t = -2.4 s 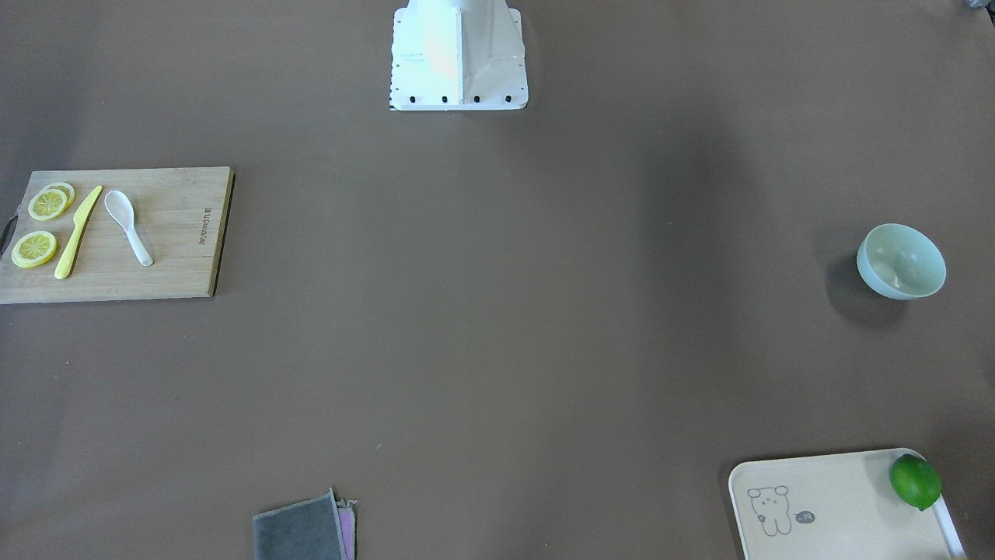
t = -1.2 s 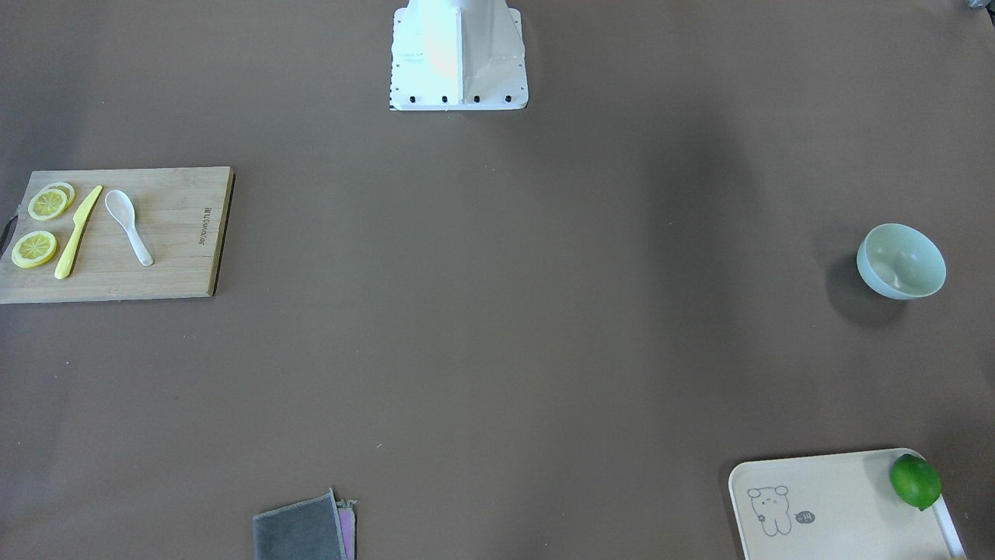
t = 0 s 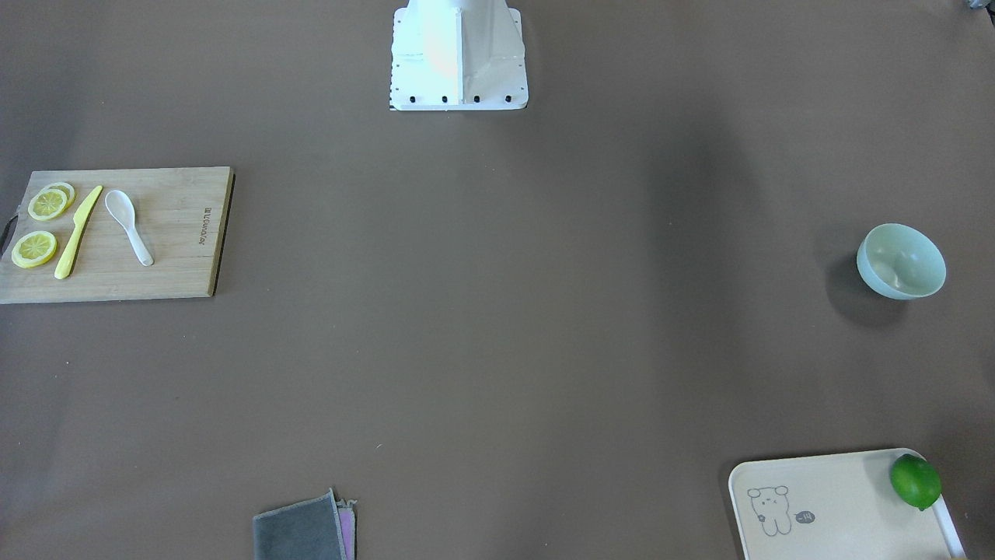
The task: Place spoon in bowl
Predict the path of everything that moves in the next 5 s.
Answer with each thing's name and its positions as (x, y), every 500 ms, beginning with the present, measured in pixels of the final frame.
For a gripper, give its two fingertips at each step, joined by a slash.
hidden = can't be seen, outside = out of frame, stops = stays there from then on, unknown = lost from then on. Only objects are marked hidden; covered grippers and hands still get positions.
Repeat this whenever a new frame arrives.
pale green bowl: (902, 261) (902, 261) (902, 261) (902, 261) (902, 261) (892, 266) (875, 275) (859, 284) (744, 280) (602, 272) (463, 264)
robot's left gripper: outside outside outside outside/(960, 267) (965, 272)/(917, 262) (952, 267)/(910, 258) (925, 264)/(920, 263) (891, 280)/(889, 280) (772, 316)/(770, 316) (556, 289)/(553, 289) (504, 263)/(502, 263)

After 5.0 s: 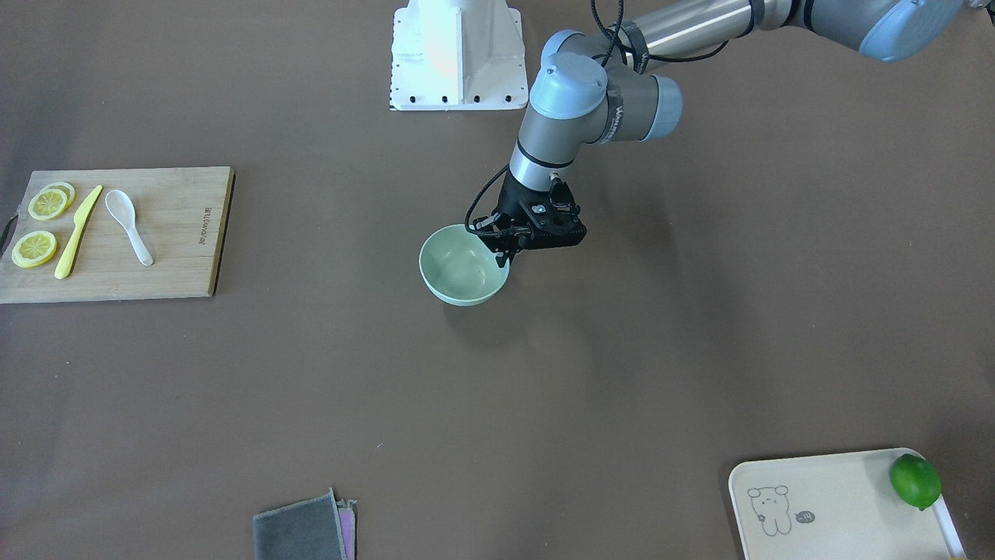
white spoon: (127, 224) (127, 224) (127, 224) (127, 224) (127, 224) (127, 224) (127, 224) (127, 224) (145, 222) (178, 217) (212, 212)
robot's left gripper: (505, 263)/(502, 263) (517, 262)/(502, 263) (541, 241)/(487, 242) (602, 237)/(543, 235) (617, 238)/(558, 236) (619, 239)/(559, 237) (622, 240)/(562, 238) (624, 241)/(564, 239) (625, 241)/(566, 240) (625, 241)/(566, 240) (667, 256)/(606, 253)
robot's right gripper: outside outside outside (26, 198)/outside (121, 207)/(58, 234) (143, 220)/(87, 248) (156, 229)/(103, 256) (162, 237)/(119, 258) (157, 249)/(146, 254) (164, 239)/(152, 244) (220, 241)/(208, 246)

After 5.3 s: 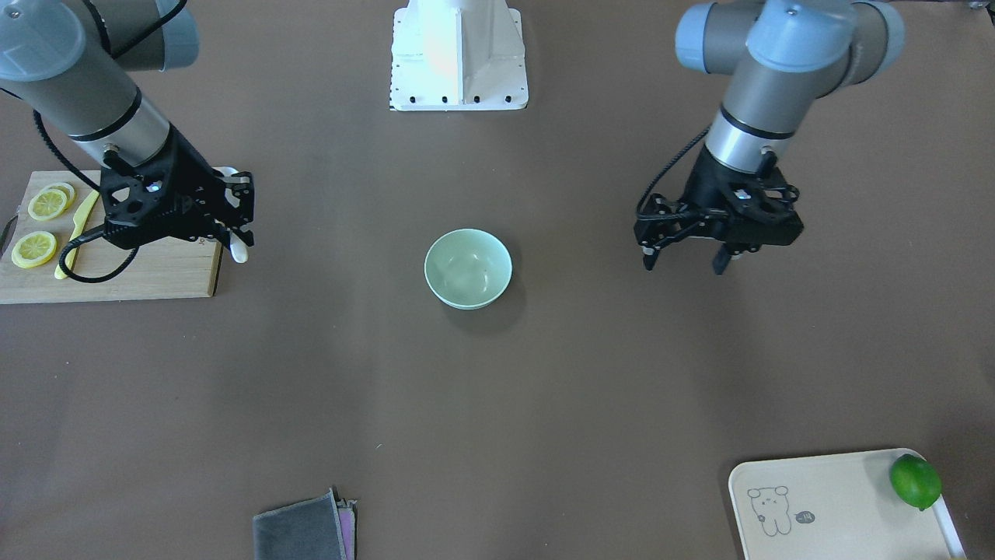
white spoon: (230, 210) (322, 234) (414, 259) (464, 275) (471, 283) stops
robot's left gripper: (756, 279)/(690, 273) (981, 304)/(904, 289) outside/(970, 295) outside/(976, 316) outside/(977, 319) outside/(977, 319) outside/(974, 308) outside/(974, 290) outside/(982, 287) outside outside
robot's right gripper: (285, 248)/(272, 252) (410, 293)/(398, 294) (466, 301)/(454, 303) (484, 312)/(472, 313) (484, 320)/(471, 321) (502, 307)/(456, 313) (364, 302)/(303, 313) (137, 318)/(70, 328) outside outside outside

